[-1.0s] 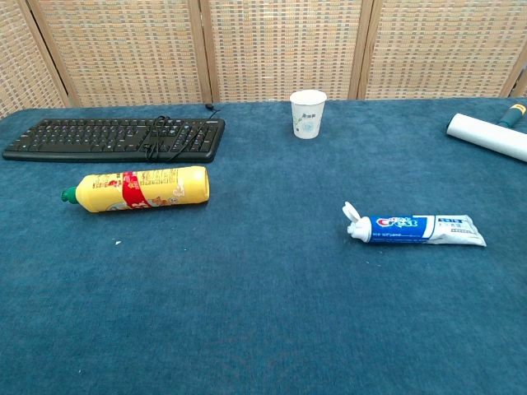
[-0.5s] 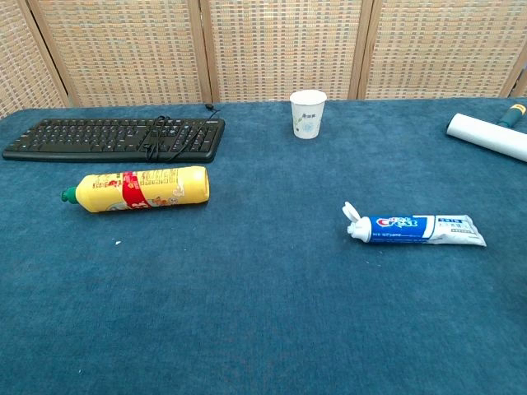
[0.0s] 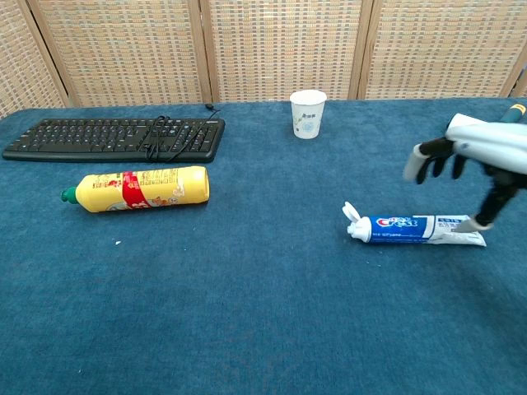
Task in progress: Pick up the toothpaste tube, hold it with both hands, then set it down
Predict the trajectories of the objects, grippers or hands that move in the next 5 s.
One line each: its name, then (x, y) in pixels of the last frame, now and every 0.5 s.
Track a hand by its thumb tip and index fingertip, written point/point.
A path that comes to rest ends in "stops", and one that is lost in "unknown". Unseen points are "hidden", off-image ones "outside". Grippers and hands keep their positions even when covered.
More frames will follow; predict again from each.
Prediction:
Crest toothpaste tube: (414, 229) (414, 229) (414, 229) (416, 228) (391, 206) (331, 167) (264, 150) (242, 146) (237, 144) (236, 142) (232, 132)
left hand: outside outside outside outside outside (30, 35)/(37, 2) (139, 8)/(122, 0) (209, 7)/(190, 3) (233, 16)/(217, 11) (231, 33)/(214, 30) (203, 32)/(189, 39)
right hand: (457, 229)/(408, 177) (425, 242)/(387, 201) (425, 246)/(392, 213) (424, 240)/(398, 213) (400, 216)/(376, 189) (340, 176)/(318, 147) (274, 159)/(251, 133) (250, 156)/(228, 130) (244, 153)/(222, 128) (243, 151)/(223, 125) (237, 140)/(220, 113)

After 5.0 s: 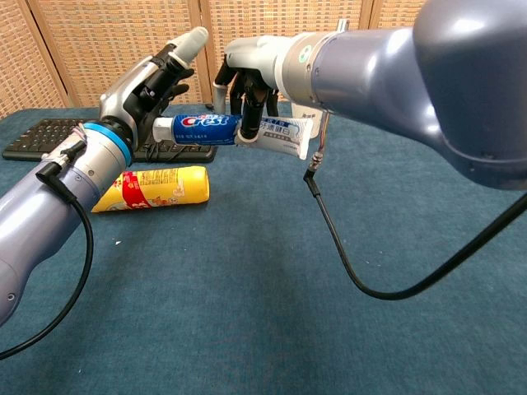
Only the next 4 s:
Crest toothpaste tube: (232, 132) (229, 121) (233, 113) (242, 115) (250, 116) (252, 116) (275, 121) (312, 167) (318, 216)
left hand: (203, 32)/(189, 39) (169, 10)/(176, 31) (171, 13)/(179, 39) (180, 9)/(190, 44) (185, 2)/(195, 37) (186, 0)/(198, 35) (132, 0)/(158, 18) (52, 4)/(68, 0) (38, 11)/(25, 0)
right hand: (237, 140)/(220, 113) (233, 128)/(216, 101) (234, 121)/(215, 93) (235, 122)/(214, 93) (238, 125)/(218, 94) (240, 123)/(221, 92) (266, 129)/(246, 100) (316, 161)/(290, 122) (338, 193)/(304, 137)

